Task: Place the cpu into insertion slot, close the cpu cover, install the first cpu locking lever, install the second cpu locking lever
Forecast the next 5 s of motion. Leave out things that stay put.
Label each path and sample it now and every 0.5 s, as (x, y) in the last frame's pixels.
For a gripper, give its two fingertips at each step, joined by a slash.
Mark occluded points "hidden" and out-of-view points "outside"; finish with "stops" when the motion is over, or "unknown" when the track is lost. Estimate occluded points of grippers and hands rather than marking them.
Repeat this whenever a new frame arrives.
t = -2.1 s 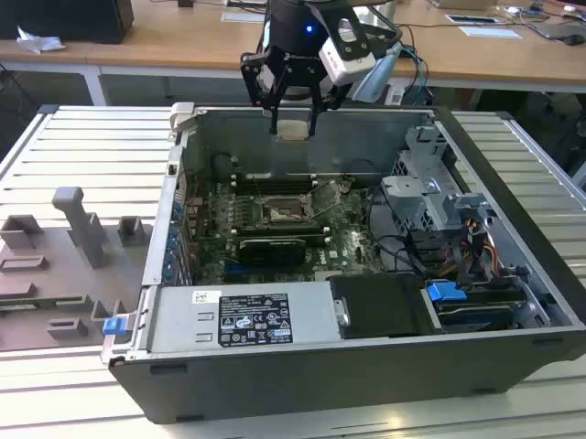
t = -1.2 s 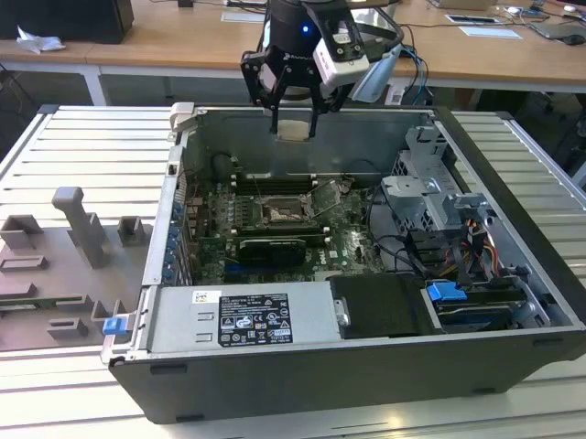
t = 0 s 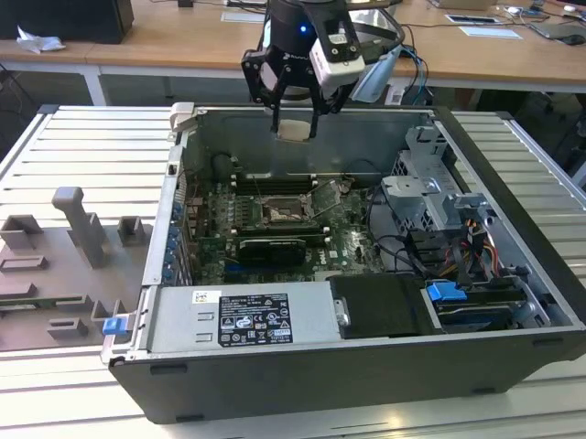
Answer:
gripper: (310, 136)/(278, 132) (310, 136)/(279, 131) (311, 137)/(279, 131) (311, 140)/(280, 134) (311, 144)/(280, 138) (311, 146)/(281, 139) stops

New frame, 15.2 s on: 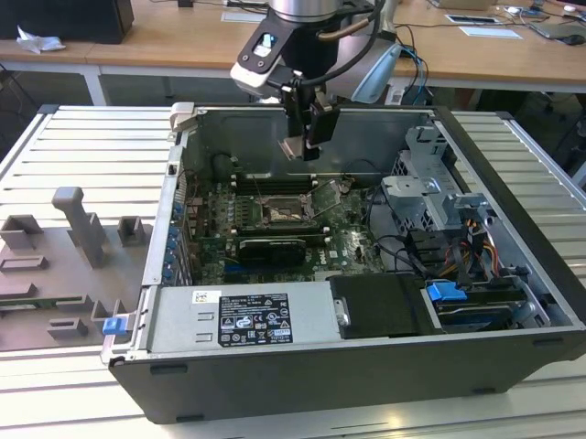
silver cpu chip: (300, 147) (300, 148) (300, 150) (300, 152) (300, 154) (300, 156) (299, 158) (299, 161) (298, 164) (298, 166) (297, 169)
gripper: (309, 160)/(296, 141) (308, 161)/(297, 142) (307, 163)/(299, 144) (306, 165)/(300, 145) (306, 168)/(300, 148) (305, 170)/(300, 150) (303, 173)/(299, 152) (302, 174)/(298, 153) (302, 176)/(297, 156) (301, 180)/(296, 159) (301, 183)/(296, 162)

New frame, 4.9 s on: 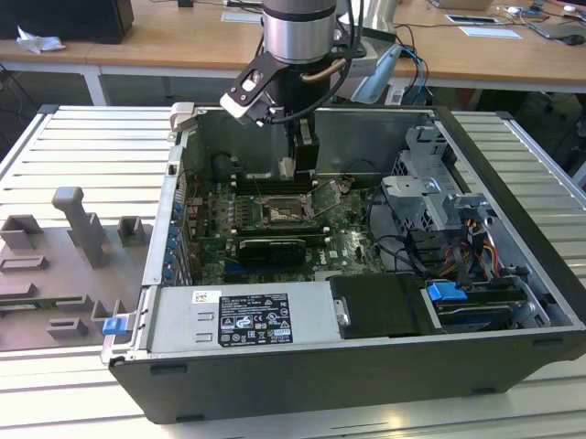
silver cpu chip: (298, 168) (297, 170) (295, 175) (293, 179) (292, 184) (292, 187) (292, 189) (291, 189) (291, 192) (291, 194) (290, 197)
gripper: (301, 182)/(296, 162) (301, 184)/(296, 163) (298, 188)/(294, 167) (296, 191)/(292, 171) (295, 198)/(292, 177) (294, 201)/(291, 181) (294, 202)/(291, 182) (294, 203)/(291, 183) (294, 204)/(291, 184) (294, 207)/(290, 187) (292, 211)/(289, 191)

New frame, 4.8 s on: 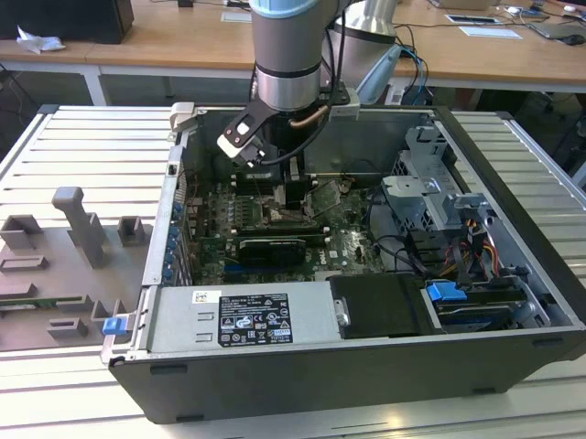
silver cpu chip: (290, 196) (289, 198) (288, 200) (287, 202) (287, 204) stops
gripper: (293, 210)/(290, 190) (291, 212)/(288, 192) (290, 213)/(287, 193) (289, 215)/(286, 195) (288, 217)/(285, 197) (288, 219)/(285, 200) stops

